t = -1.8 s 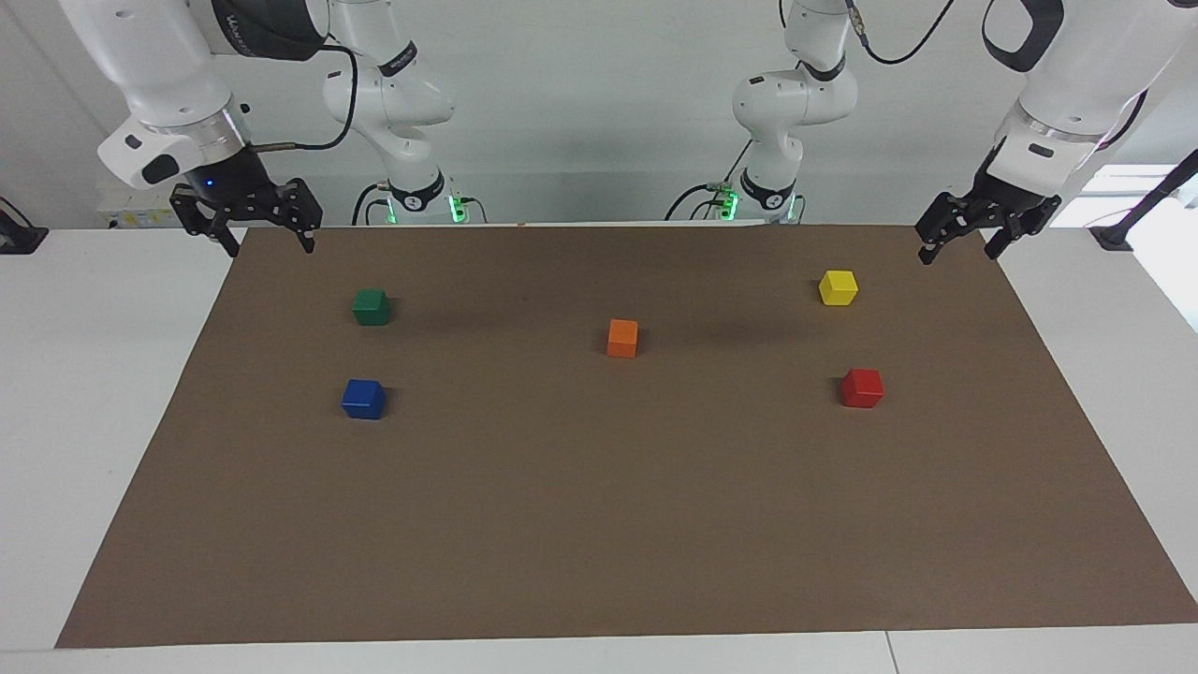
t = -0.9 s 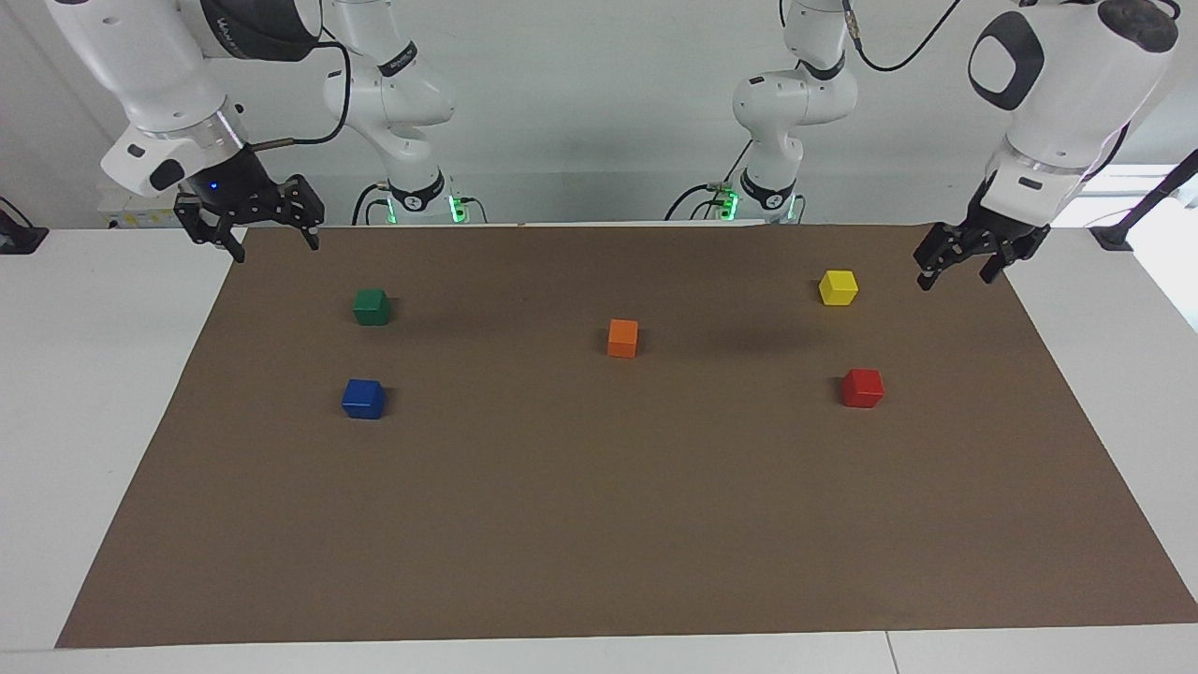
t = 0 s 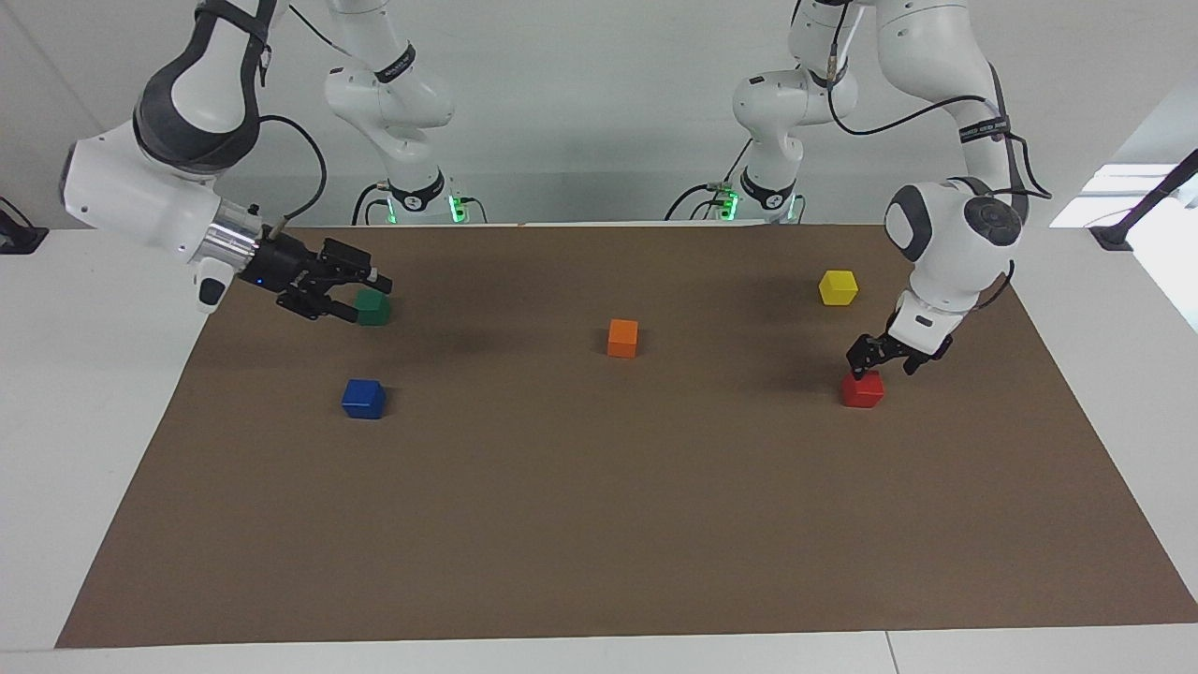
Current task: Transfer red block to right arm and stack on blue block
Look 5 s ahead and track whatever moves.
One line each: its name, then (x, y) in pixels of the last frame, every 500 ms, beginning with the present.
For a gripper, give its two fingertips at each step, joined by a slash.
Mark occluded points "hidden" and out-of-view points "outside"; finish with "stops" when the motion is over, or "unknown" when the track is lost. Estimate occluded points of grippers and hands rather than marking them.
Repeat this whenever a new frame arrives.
red block: (863, 388) (863, 387) (867, 377) (797, 307) (727, 249) (661, 233) (623, 243) (615, 250) (617, 251) stops
robot's left gripper: (860, 376)/(908, 370) (843, 386)/(891, 381) (857, 379)/(884, 376) (808, 322)/(825, 307) (726, 252)/(733, 229) (653, 255)/(654, 228) (628, 258)/(621, 228) (622, 269)/(612, 240) (623, 267)/(612, 239) (685, 285)/(659, 239) (842, 326)/(815, 290)
robot's right gripper: (362, 317)/(392, 290) (433, 328)/(443, 295) (526, 343)/(517, 310) (578, 300)/(555, 267) (594, 276)/(558, 249) (629, 265)/(590, 243) (630, 269)/(591, 249) (635, 262)/(600, 244) (636, 258)/(612, 246) (636, 260)/(612, 248) (642, 268)/(620, 252)

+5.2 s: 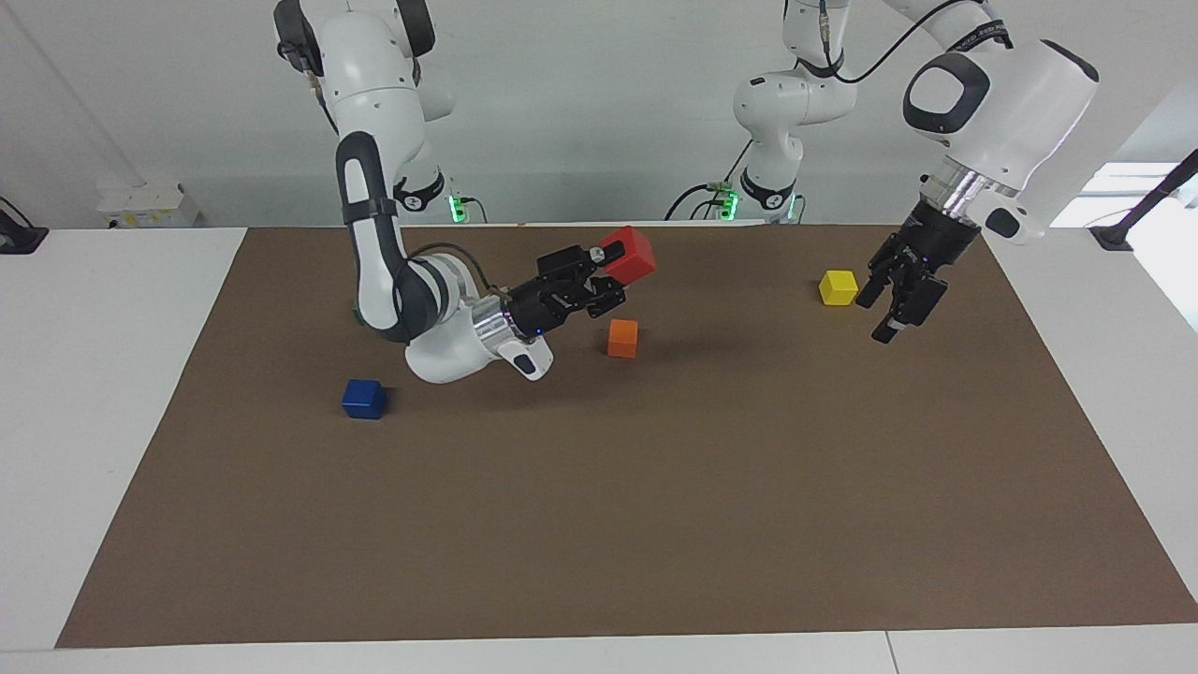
red block: (627, 257) (600, 253) (550, 249) (474, 286) (403, 314) (378, 348) (361, 373) (351, 384) stops
robot's left gripper: (882, 339)/(866, 306) (900, 341)/(922, 310) (936, 304)/(993, 284) (913, 294)/(973, 279) (913, 262)/(972, 251) (907, 267)/(968, 259) stops
robot's right gripper: (641, 266)/(624, 247) (610, 268)/(607, 244) (548, 267)/(563, 243) (459, 298)/(490, 284) (383, 317)/(420, 316) (361, 357)/(396, 359) (346, 376)/(380, 379) (337, 390)/(371, 392) (332, 390)/(366, 392) (331, 390)/(363, 393) (316, 384)/(371, 389)

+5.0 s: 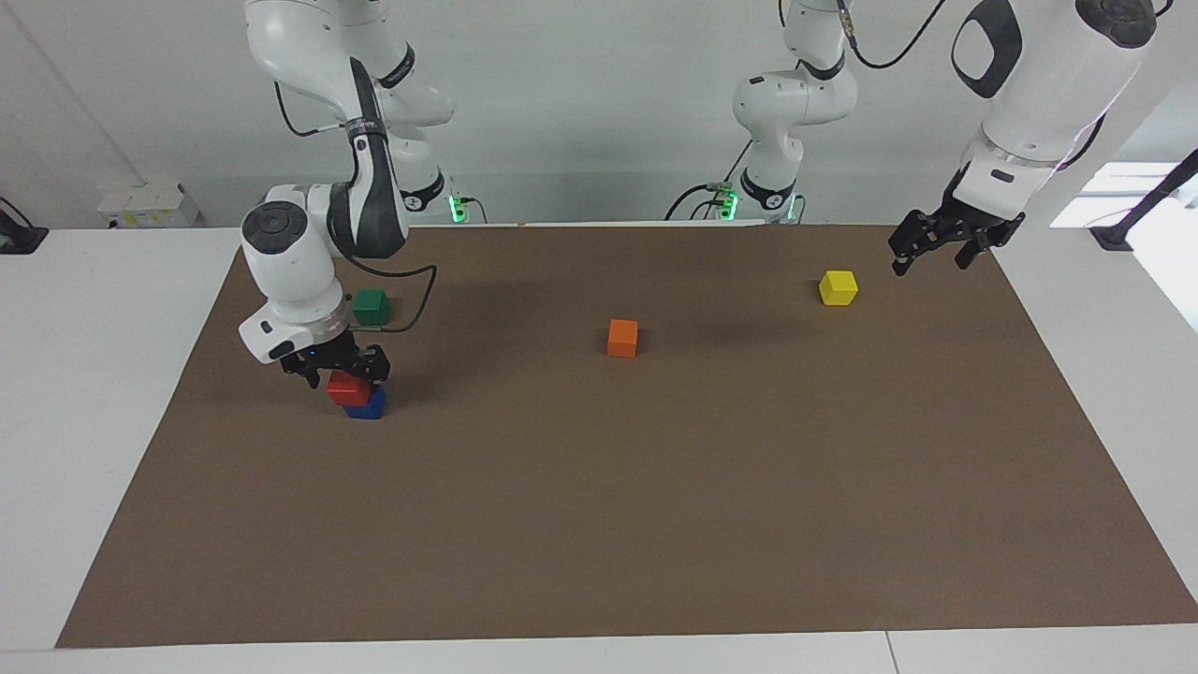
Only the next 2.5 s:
robot's right gripper: (317, 385)/(372, 390) (291, 362)/(352, 364) (278, 294)/(346, 290) (253, 256)/(322, 254) (232, 252)/(300, 250) (237, 248)/(305, 246)

